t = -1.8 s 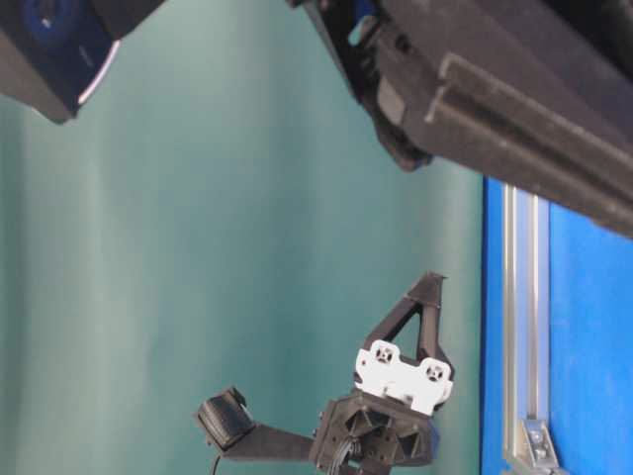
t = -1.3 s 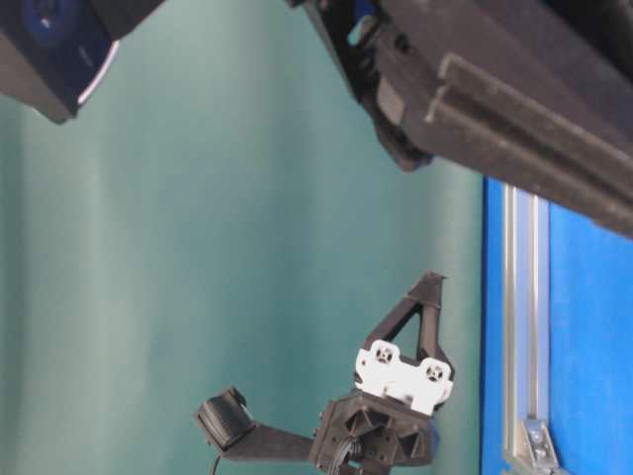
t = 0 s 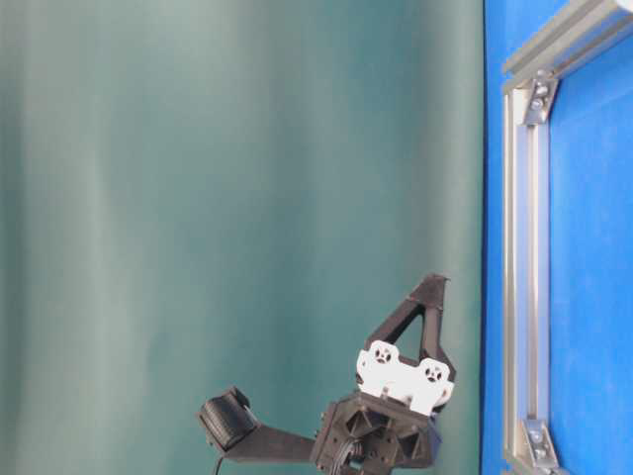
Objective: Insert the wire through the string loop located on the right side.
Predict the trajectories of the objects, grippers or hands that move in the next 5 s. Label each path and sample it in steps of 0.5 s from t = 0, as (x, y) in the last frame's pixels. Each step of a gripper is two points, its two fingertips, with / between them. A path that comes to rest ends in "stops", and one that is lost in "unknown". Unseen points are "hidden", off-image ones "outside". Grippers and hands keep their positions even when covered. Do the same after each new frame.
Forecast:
left gripper: (440, 277)/(436, 275) (440, 277)/(436, 275) (440, 277)/(436, 275) (440, 277)/(436, 275) (440, 277)/(436, 275) (440, 277)/(436, 275) (441, 278)/(437, 276) (441, 278)/(437, 276) (439, 278)/(435, 277) (439, 278)/(435, 277) (461, 270)/(456, 268)

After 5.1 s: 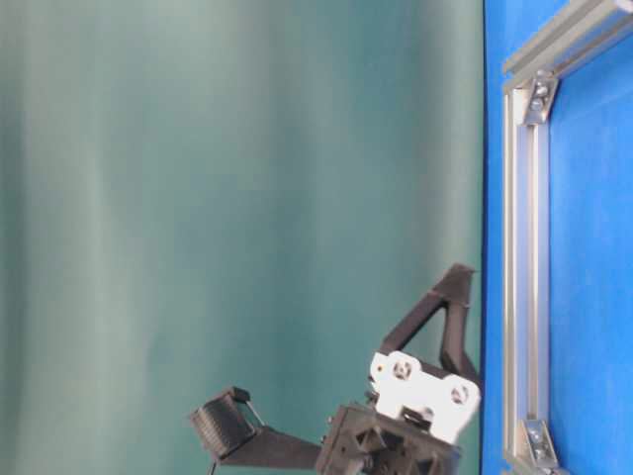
left gripper: (466, 268)/(461, 266) (569, 276)/(560, 272) (546, 180)/(538, 177) (534, 86)/(526, 83) (547, 43)/(537, 39) outside outside outside outside outside outside

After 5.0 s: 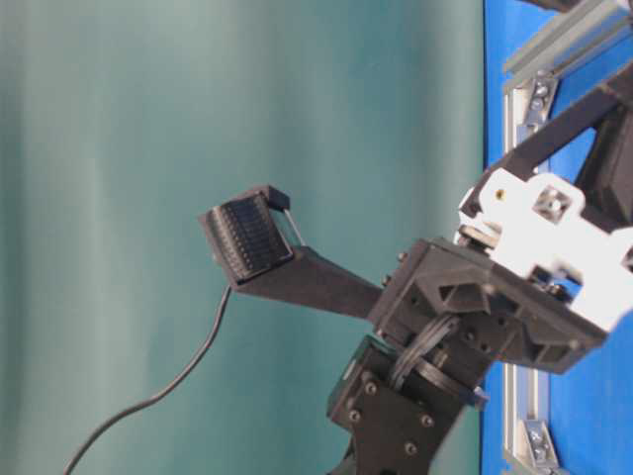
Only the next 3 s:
black wire: hidden (624, 109) (604, 312) (620, 390) hidden hidden hidden
right gripper: (572, 6)/(565, 10) (562, 2)/(556, 5) (520, 7)/(513, 13) (499, 19)/(491, 27) (491, 25)/(482, 33) (491, 25)/(482, 33) (441, 29)/(432, 37)

